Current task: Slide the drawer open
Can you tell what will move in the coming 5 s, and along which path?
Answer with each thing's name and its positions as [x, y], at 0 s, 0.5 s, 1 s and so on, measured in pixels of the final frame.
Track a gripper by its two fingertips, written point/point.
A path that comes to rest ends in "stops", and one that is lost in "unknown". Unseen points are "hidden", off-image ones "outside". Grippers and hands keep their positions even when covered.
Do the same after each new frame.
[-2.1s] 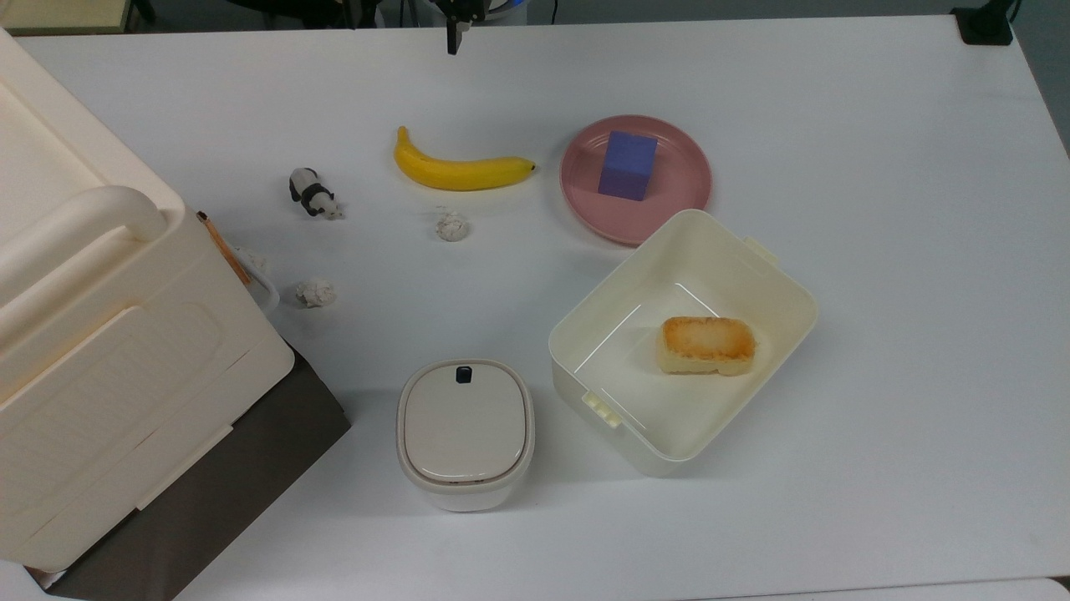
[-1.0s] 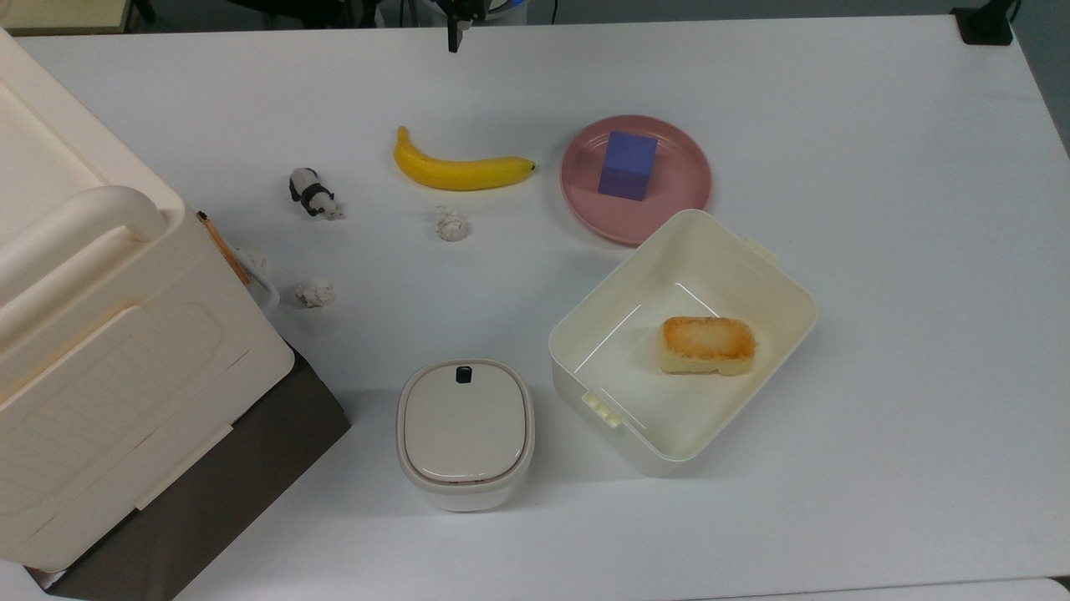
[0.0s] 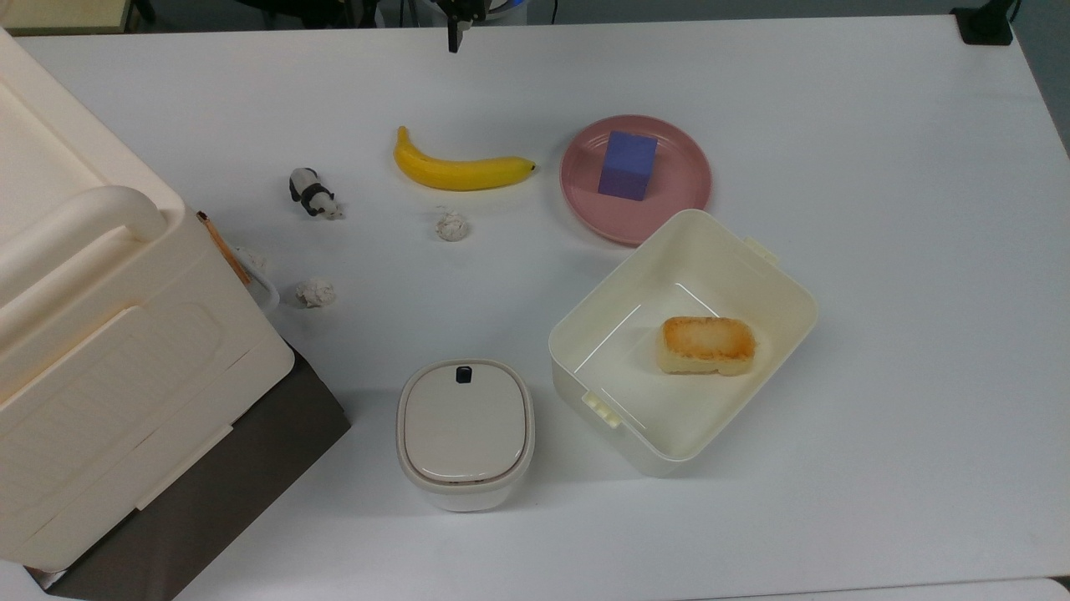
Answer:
brown wooden drawer with white handle: [147, 346] [147, 346] [147, 346] [147, 346] [147, 346] [147, 346] [147, 346] [147, 345] [157, 337] [179, 318] [184, 314]
gripper: [362, 24]/[451, 46] [355, 29]/[447, 42] [304, 74]/[395, 80] [251, 165]/[338, 171] [224, 206]/[312, 212] [216, 236]/[302, 240] [197, 237]/[285, 244] [201, 243]/[287, 249] [220, 246]/[304, 256] [259, 225]/[343, 234] [282, 214]/[365, 221]

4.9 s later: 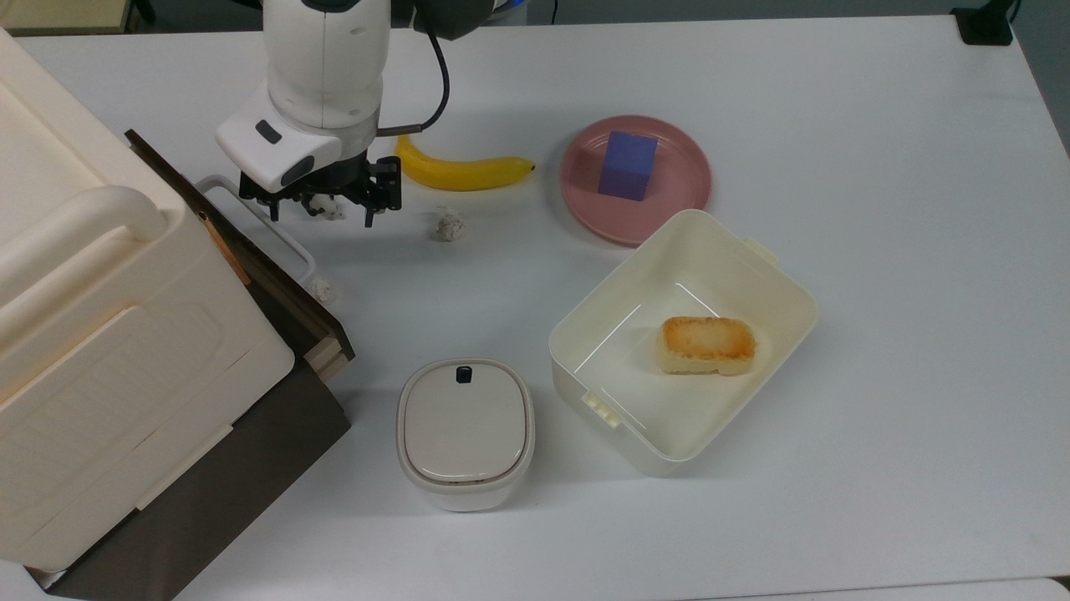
brown wooden drawer with white handle: [184, 314] [184, 314] [184, 314] [184, 314] [184, 314] [187, 311] [201, 299] [210, 293] [218, 286] [224, 281] [226, 280]
gripper: [280, 213]/[364, 221] [279, 220]/[360, 207] [273, 222]/[353, 204] [253, 220]/[333, 203] [261, 227]/[338, 207] [268, 230]/[340, 200] [288, 213]/[359, 181] [298, 210]/[368, 177] [308, 203]/[376, 169] [316, 199]/[384, 164] [300, 153]/[378, 123]

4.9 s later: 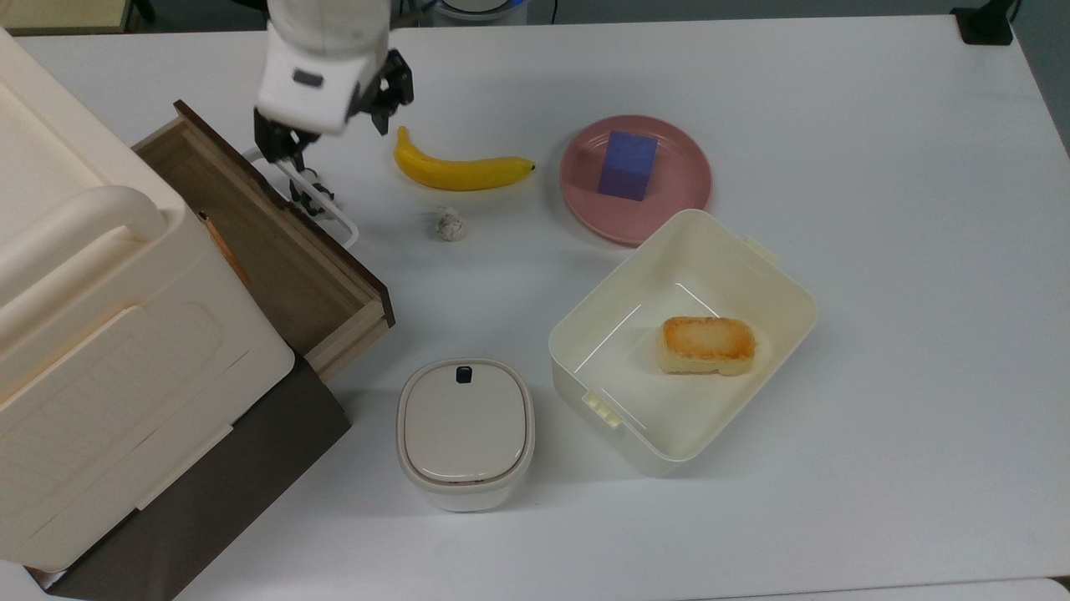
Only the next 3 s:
gripper: [302, 163]/[378, 131] [276, 83]/[368, 71] [278, 38]/[367, 45] outside/[320, 6] outside/[331, 6] [273, 7]/[364, 8] [283, 10]/[375, 10]

